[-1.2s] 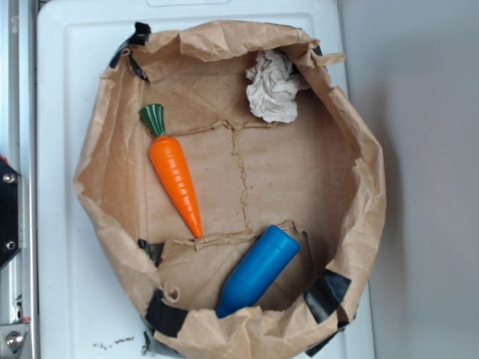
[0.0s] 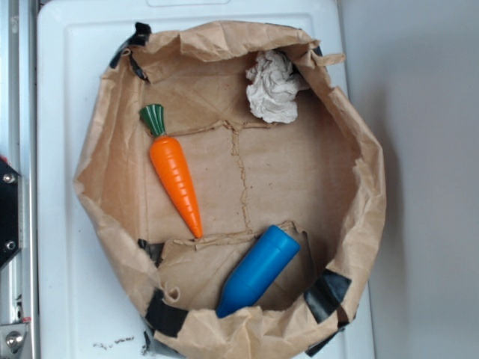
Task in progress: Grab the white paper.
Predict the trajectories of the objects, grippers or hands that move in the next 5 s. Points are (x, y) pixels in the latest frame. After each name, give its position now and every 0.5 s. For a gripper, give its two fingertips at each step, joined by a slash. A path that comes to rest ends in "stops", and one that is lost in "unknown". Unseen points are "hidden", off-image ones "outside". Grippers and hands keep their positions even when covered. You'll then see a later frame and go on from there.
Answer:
crumpled white paper: (273, 87) (273, 87) (273, 87) (273, 87) (273, 87) (273, 87) (273, 87) hidden (273, 87) (276, 84) (297, 91)
black robot gripper: outside outside outside outside (216, 193)/(206, 112) (277, 195)/(257, 113) (309, 194)/(284, 113) (296, 191)/(274, 113) (283, 194)/(258, 120) (287, 184)/(252, 108) (314, 178)/(275, 101)

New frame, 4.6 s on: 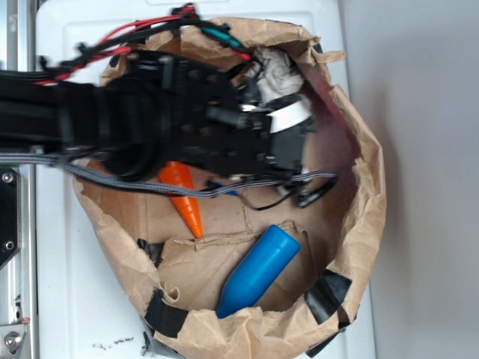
crumpled white paper: (277, 83) (297, 91) (295, 90) (295, 90) (282, 81) (277, 78) (278, 79) (277, 79) (276, 77) (283, 79) (293, 82)
black robot gripper: (288, 182)/(251, 106) (309, 179)/(271, 102) (284, 185)/(251, 109) (265, 179)/(229, 105) (288, 157)/(237, 88) (295, 152)/(238, 85) (277, 160)/(223, 95) (278, 157)/(220, 92) (297, 140)/(235, 79) (312, 126)/(252, 72) (318, 121)/(268, 73)

